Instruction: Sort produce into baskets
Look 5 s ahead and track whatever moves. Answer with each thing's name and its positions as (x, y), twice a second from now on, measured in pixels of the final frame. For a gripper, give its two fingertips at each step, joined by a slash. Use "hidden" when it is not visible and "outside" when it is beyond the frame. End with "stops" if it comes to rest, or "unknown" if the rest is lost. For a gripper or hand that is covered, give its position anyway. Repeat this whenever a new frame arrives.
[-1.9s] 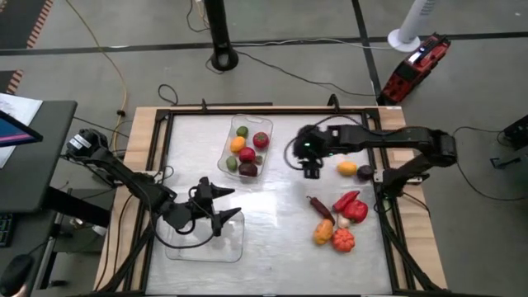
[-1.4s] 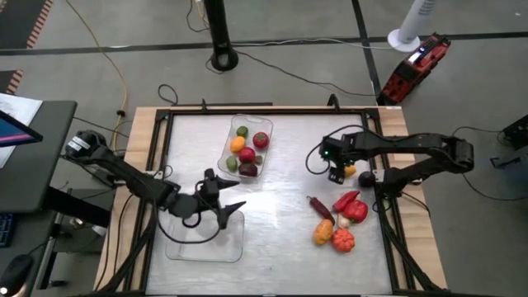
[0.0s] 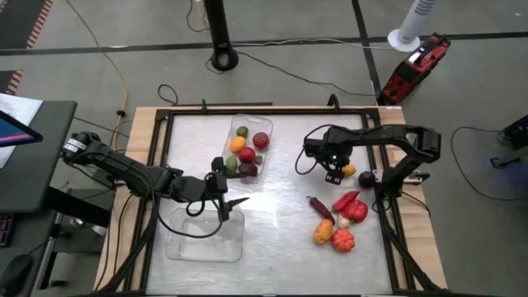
yellow lemon: (346, 169) (343, 169) (328, 165) (263, 149) (258, 155) (257, 150) stops
robot's left gripper: (247, 176)/(250, 196) (246, 177)/(249, 196) (237, 171)/(241, 192) (235, 172)/(238, 193) (235, 173)/(238, 193) (234, 173)/(237, 193) (234, 173)/(238, 193) (234, 173)/(237, 193) (234, 173)/(238, 193) (256, 179)/(260, 197) (276, 185)/(278, 202)
robot's right gripper: (340, 174)/(345, 160) (350, 179)/(354, 165) (321, 170)/(326, 159) (261, 156)/(264, 143) (253, 156)/(256, 140) (281, 188)/(284, 172) (313, 207)/(318, 192) (313, 210)/(318, 196) (303, 200)/(305, 193) (272, 189)/(273, 179) (263, 189)/(263, 178)

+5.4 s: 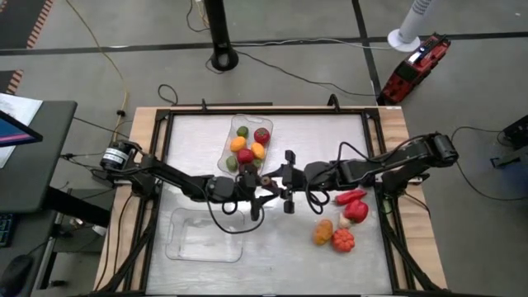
dark red chili pepper: (269, 183) (270, 184) (248, 204) (234, 218) (220, 232) stops
bright red chili pepper: (350, 197) (350, 197) (350, 197) hidden hidden hidden (351, 198) hidden (279, 190) (271, 193) (270, 194)
robot's left gripper: (276, 182)/(279, 194) (277, 184)/(278, 190) (256, 204)/(255, 211) (220, 227)/(220, 234) (215, 226)/(215, 241) (218, 220)/(219, 235) (219, 220)/(220, 234) (231, 194)/(235, 210) (252, 192)/(256, 208) (263, 183)/(268, 199) (268, 194)/(270, 207)
robot's right gripper: (262, 189)/(263, 177) (263, 192)/(264, 176) (289, 202)/(290, 183) (309, 212)/(311, 194) (329, 213)/(331, 197) (340, 206)/(340, 190) (339, 202)/(339, 191) (302, 199)/(302, 188) (274, 195)/(274, 183) (267, 200)/(266, 187) (265, 199)/(265, 186)

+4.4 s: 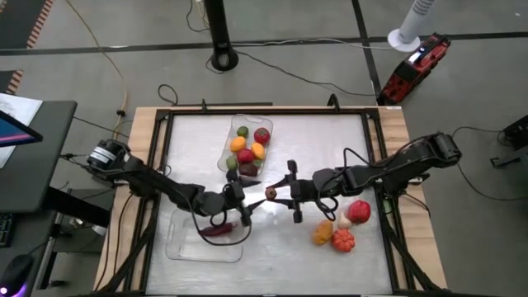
bright red chili pepper: (271, 193) (270, 193) (268, 194) (268, 193) (252, 202) (229, 224) (220, 243) (218, 250) (219, 244) stops
yellow-brown potato: (323, 232) (323, 232) (323, 232) (323, 232) (323, 232) (323, 232) (323, 232) (323, 232) (317, 229) (305, 222) (288, 214)
robot's left gripper: (261, 184)/(266, 199) (268, 191)/(270, 205) (269, 188)/(271, 201) (270, 190)/(271, 196) (259, 197)/(259, 203) (224, 232)/(223, 237) (210, 226)/(212, 239) (211, 225)/(212, 241) (213, 223)/(214, 239) (227, 205)/(229, 223) (245, 201)/(249, 220)
robot's right gripper: (268, 199)/(267, 187) (266, 199)/(265, 187) (265, 200)/(264, 187) (265, 199)/(264, 184) (283, 212)/(279, 190) (300, 222)/(299, 203) (314, 232)/(312, 214) (329, 241)/(321, 225) (326, 234)/(318, 219) (313, 227)/(306, 215) (274, 204)/(273, 189)

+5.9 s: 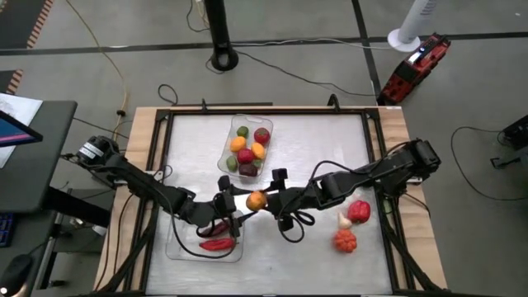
yellow-brown potato: (257, 200) (235, 220) (213, 240) (209, 239) (205, 239) stops
small orange pumpkin: (345, 241) (345, 241) (345, 241) (345, 241) (345, 241) (345, 241) hidden hidden hidden (231, 232) (231, 232)
robot's left gripper: (254, 190)/(258, 209) (250, 195)/(253, 209) (214, 233)/(214, 247) (204, 226)/(206, 246) (204, 228)/(205, 249) (207, 218)/(208, 240) (208, 215)/(209, 237) (214, 200)/(218, 224) (212, 196)/(217, 220) stops
robot's right gripper: (262, 210)/(261, 194) (276, 215)/(274, 193) (322, 227)/(322, 205) (337, 242)/(336, 218) (345, 251)/(346, 227) (345, 253)/(347, 230) (343, 249)/(343, 231) (284, 239)/(280, 219) (248, 239)/(242, 218) (239, 241)/(232, 216) (306, 245)/(302, 224)

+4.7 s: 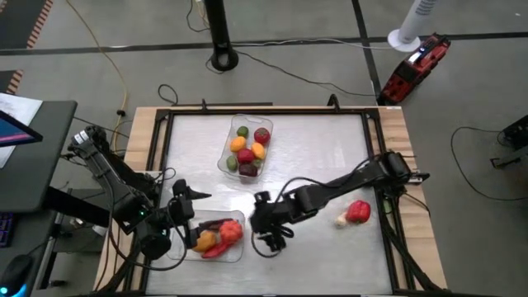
white garlic bulb: (342, 220) hidden hidden hidden hidden (238, 229) (231, 226) (222, 223) (212, 219) stops
red bell pepper: (359, 211) (359, 211) (359, 211) (359, 211) (359, 211) (359, 211) (359, 211) (359, 211) (359, 211) (357, 210) (343, 212)
robot's right gripper: (257, 239)/(251, 217) (329, 245)/(327, 223) (343, 231)/(342, 213) (337, 227)/(337, 216) (279, 234)/(276, 222) (239, 235)/(235, 221) (275, 233)/(270, 212) (341, 229)/(342, 208) (365, 227)/(361, 205) (365, 222)/(358, 203) (353, 218)/(349, 204)

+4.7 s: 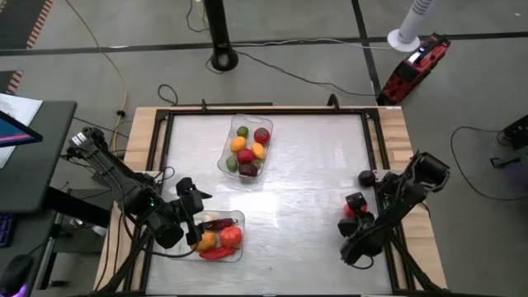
red bell pepper: (356, 210) (336, 213) (270, 225) (239, 227) (231, 225) stops
dark purple round produce: (366, 179) (366, 179) (366, 179) hidden hidden hidden hidden hidden (366, 179) (350, 184) hidden
robot's right gripper: (361, 219)/(355, 203) (346, 218)/(341, 204) (280, 232)/(276, 216) (243, 234)/(239, 216) (271, 224)/(266, 202) (343, 200)/(348, 182) (359, 188)/(369, 171) (360, 186)/(370, 169) (364, 189)/(371, 172) (353, 190)/(358, 175) (289, 221)/(291, 203)

